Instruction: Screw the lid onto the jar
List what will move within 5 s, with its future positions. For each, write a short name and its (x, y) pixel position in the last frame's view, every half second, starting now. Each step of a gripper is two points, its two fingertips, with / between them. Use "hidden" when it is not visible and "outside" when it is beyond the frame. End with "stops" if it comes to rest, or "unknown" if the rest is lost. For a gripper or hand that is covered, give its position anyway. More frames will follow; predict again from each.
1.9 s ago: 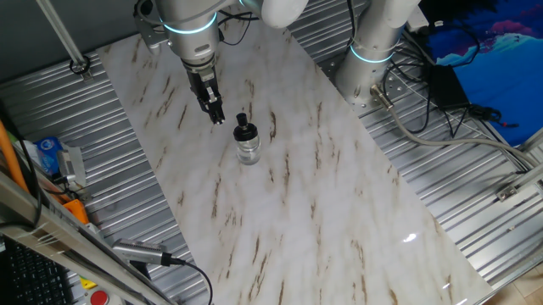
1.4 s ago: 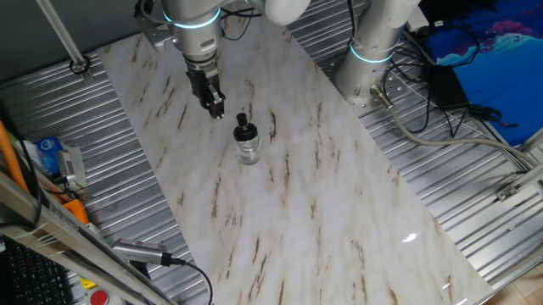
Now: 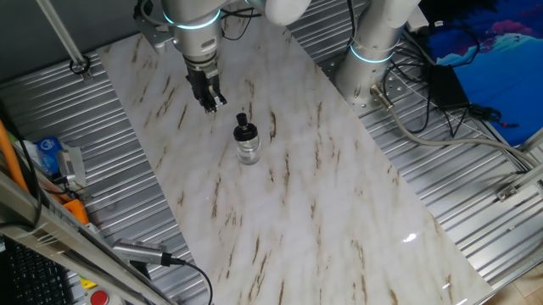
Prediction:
gripper: (210, 113)/(210, 113) (210, 113)/(210, 113) (210, 113)/(210, 113) (210, 113)/(210, 113) (210, 113)/(210, 113) (211, 113)/(211, 113) (210, 113)/(210, 113) (210, 113)/(210, 113) (210, 113)/(210, 113) (215, 112)/(215, 112) (235, 113)/(228, 110)

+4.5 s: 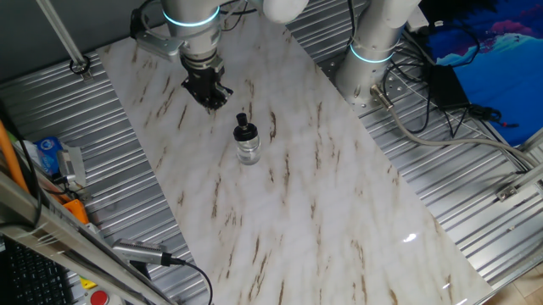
gripper: (212, 113)/(212, 113) (229, 111)/(225, 110) (244, 114)/(231, 109) (247, 116)/(233, 112) (248, 118)/(234, 114) (248, 119)/(234, 115) stops

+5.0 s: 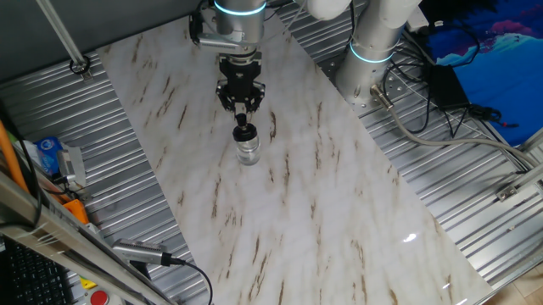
clear glass jar: (247, 150) (247, 151) (246, 151) (245, 152) (244, 153) (243, 155) (241, 156) stops
black lid with knob: (243, 130) (243, 130) (243, 131) (242, 133) (241, 135) (240, 138) (239, 141) stops
gripper: (246, 119)/(237, 119) (245, 120)/(236, 119) (245, 121)/(236, 120) (244, 123)/(235, 121) (244, 125)/(235, 124) (243, 130)/(234, 128) (242, 134)/(234, 131) stops

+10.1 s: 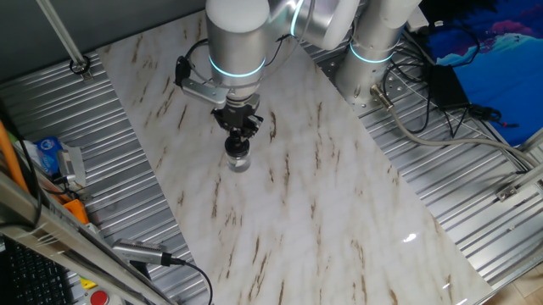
gripper: (241, 138)/(233, 135) (241, 138)/(234, 134) (241, 139)/(234, 134) (241, 139)/(234, 134) (241, 139)/(233, 134) (241, 139)/(234, 134) (241, 140)/(233, 135) (247, 141)/(227, 132) (253, 137)/(223, 129) (253, 133)/(223, 132) (253, 132)/(223, 135)

